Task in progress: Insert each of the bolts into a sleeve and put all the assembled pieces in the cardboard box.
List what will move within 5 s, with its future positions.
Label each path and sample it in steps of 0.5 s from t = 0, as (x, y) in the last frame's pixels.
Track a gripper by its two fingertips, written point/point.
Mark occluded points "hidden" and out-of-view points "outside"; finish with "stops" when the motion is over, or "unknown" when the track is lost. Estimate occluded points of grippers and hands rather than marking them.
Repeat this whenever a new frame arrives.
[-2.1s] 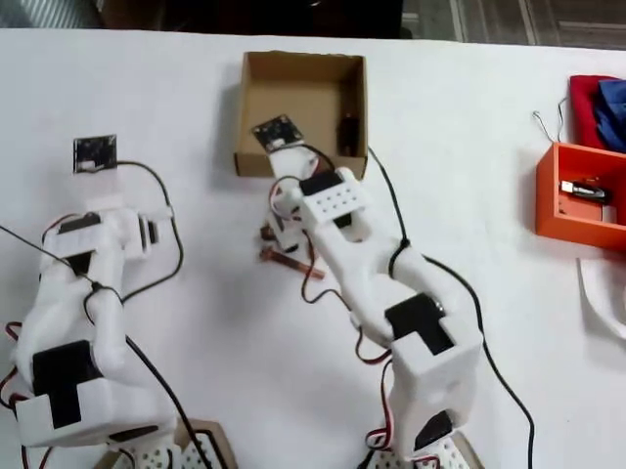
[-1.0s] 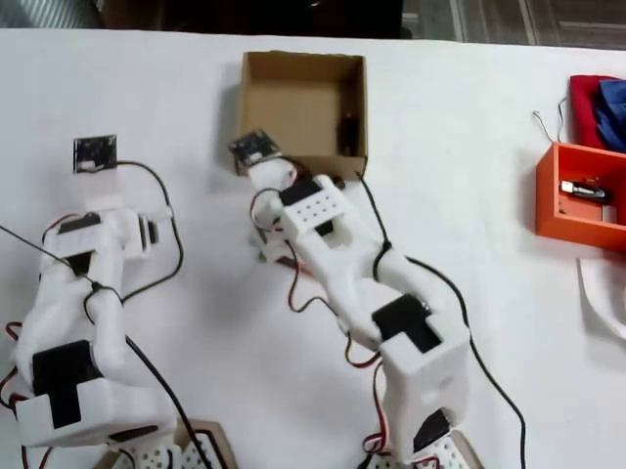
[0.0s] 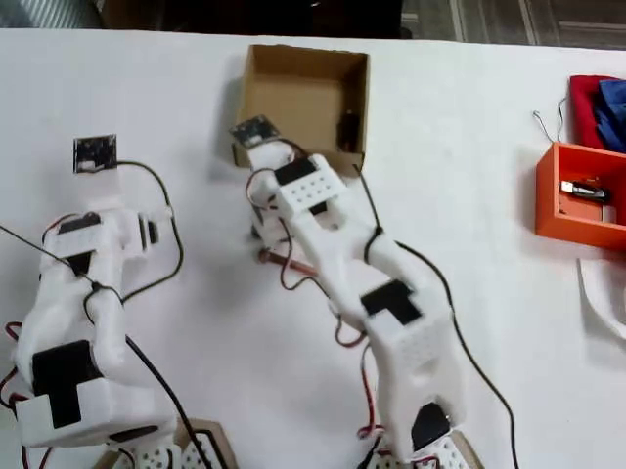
black sleeve: hidden (352, 171) (434, 140) (455, 127) stops
copper bolt: (291, 263) (291, 263) (291, 263) (291, 263) (291, 263) (291, 265) (285, 272) (243, 274) (182, 258) (177, 241) (181, 234)
left gripper: (106, 256)/(119, 256) (114, 246)/(142, 248) (203, 244)/(231, 242) (247, 255)/(271, 243) (255, 266)/(276, 247) (259, 271)/(274, 251) (262, 266)/(276, 252) (232, 255)/(246, 251) (181, 235)/(196, 240) (178, 220)/(194, 227) (179, 217)/(197, 227)
right gripper: (273, 240)/(288, 232) (332, 183)/(350, 179) (421, 144)/(446, 143) (441, 131)/(468, 131) stops

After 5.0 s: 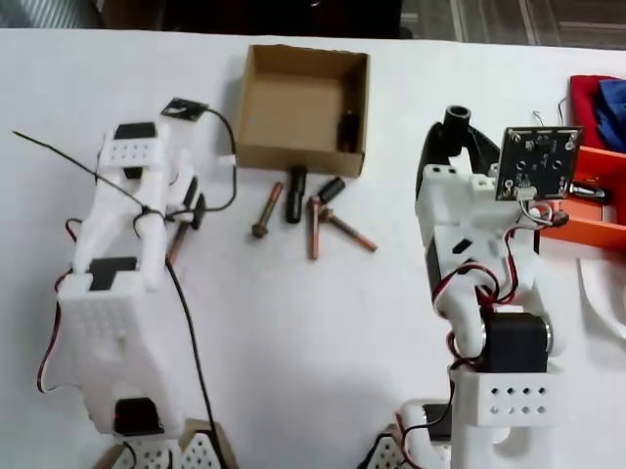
black sleeve: (456, 125) (456, 125) (455, 126) (443, 136) (388, 168) (327, 190) stops
copper bolt: (181, 234) (182, 234) (187, 216) (183, 148) (185, 112) (230, 108) (234, 120) (276, 124) (309, 142) (317, 161) (321, 176)
left gripper: (179, 217)/(197, 227) (180, 218)/(197, 227) (185, 197)/(200, 205) (179, 130)/(197, 135) (170, 108)/(197, 111) (214, 98)/(242, 107) (217, 105)/(244, 121) (253, 104)/(281, 109) (285, 119)/(312, 120) (299, 143)/(323, 148) (305, 163)/(330, 169)
right gripper: (442, 128)/(469, 129) (442, 128)/(469, 129) (442, 129)/(469, 130) (429, 140)/(455, 142) (375, 173)/(399, 169) (316, 197)/(338, 187) stops

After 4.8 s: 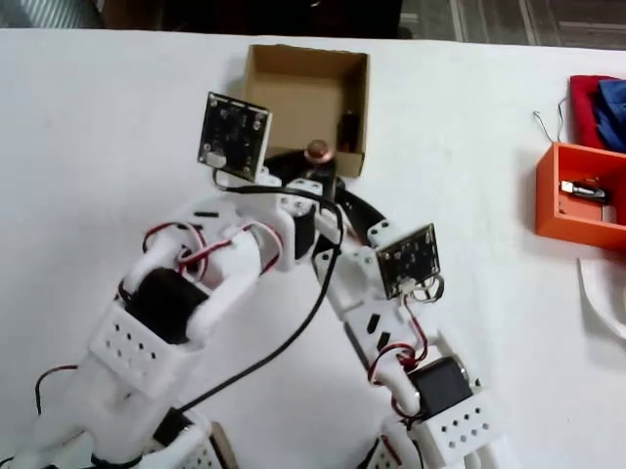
black sleeve: (327, 193) hidden hidden hidden (351, 172) (383, 125) hidden (329, 97) (328, 104) (327, 110) (326, 114)
copper bolt: (322, 172) (323, 186) (325, 186) (328, 194) (351, 166) (369, 102) (340, 90) (331, 104) (330, 112) (329, 117) (328, 120)
left gripper: (307, 157)/(331, 164) (307, 173)/(372, 203) (309, 172)/(378, 204) (283, 141)/(356, 164) (200, 133)/(253, 144) (104, 183)/(125, 184) (115, 245)/(135, 245) (118, 257)/(138, 257) stops
right gripper: (315, 200)/(338, 191) (315, 199)/(338, 190) (315, 199)/(338, 190) (317, 204)/(340, 194) (339, 175)/(363, 167) (358, 107)/(380, 103) (331, 86)/(348, 83) (321, 100)/(338, 97) (320, 108)/(336, 104) (319, 112)/(336, 108) (318, 116)/(335, 112)

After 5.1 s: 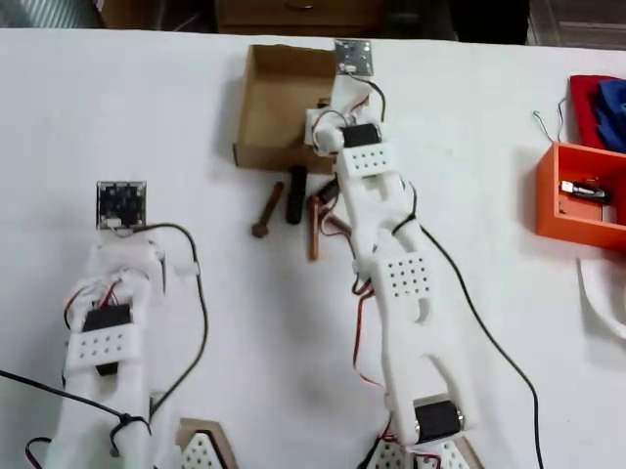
black sleeve: (293, 208) (293, 208) (293, 208) (293, 208) (293, 208) hidden (293, 208) (293, 209) (293, 211) hidden (389, 151)
left gripper: (119, 260)/(139, 260) (119, 260)/(139, 260) (119, 260)/(139, 260) (119, 260)/(139, 260) (119, 260)/(139, 260) (119, 260)/(139, 260) (119, 260)/(139, 260) (119, 260)/(139, 260) (119, 257)/(138, 257) (122, 238)/(142, 239) (162, 206)/(182, 210)
right gripper: (318, 116)/(335, 112) (315, 120)/(342, 115) (393, 96)/(419, 96) (361, 103)/(388, 101) (340, 142)/(369, 135) (302, 213)/(326, 203) (287, 215)/(309, 206) (283, 215)/(304, 207) (289, 203)/(305, 196) (313, 154)/(335, 147) (376, 155)/(403, 151)

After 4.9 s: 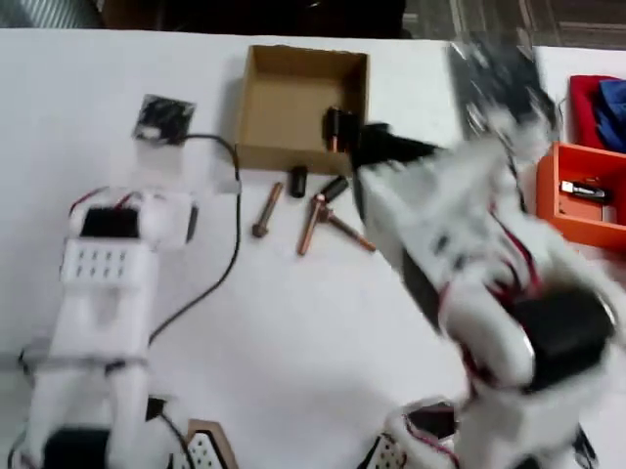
black sleeve: (376, 140) (445, 196) (443, 199) (442, 201) stops
copper bolt: (267, 210) (267, 210) (267, 210) (267, 210) (267, 210) (265, 209) (253, 213) (233, 229) (217, 245) (218, 261) (218, 262)
left gripper: (149, 207)/(168, 210) (217, 202)/(236, 209) (246, 215)/(264, 225) (252, 215)/(272, 226) (255, 217)/(274, 228) (253, 216)/(270, 226) (241, 216)/(253, 225) (218, 225)/(224, 237) (200, 236)/(201, 251) (200, 244)/(201, 267) (184, 188)/(205, 196)
right gripper: (362, 145)/(389, 139) (431, 197)/(458, 198) (429, 199)/(456, 201) (429, 202)/(455, 203) stops

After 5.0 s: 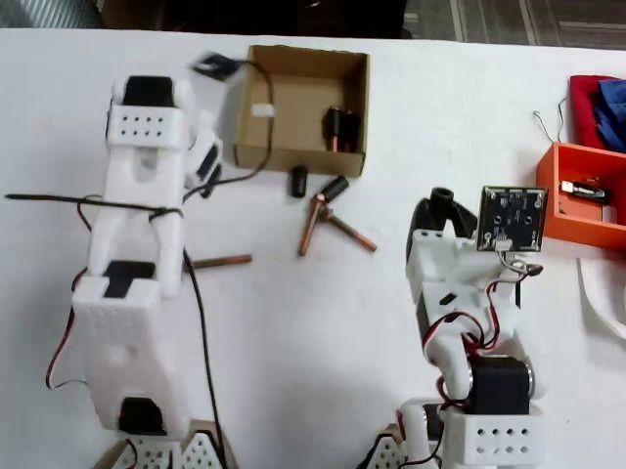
copper bolt: (218, 262) (218, 262) (218, 262) (218, 262) (218, 262) (220, 261) (212, 251) (207, 243) (211, 242) (214, 250) (209, 249)
left gripper: (184, 188)/(205, 196) (200, 256)/(224, 246) (190, 270)/(213, 249) (182, 284)/(200, 256) (185, 279)/(201, 254) (192, 265)/(206, 249) (197, 240)/(210, 236) (197, 227)/(212, 226) (195, 227)/(213, 225) (191, 237)/(216, 235) (191, 238)/(211, 235)

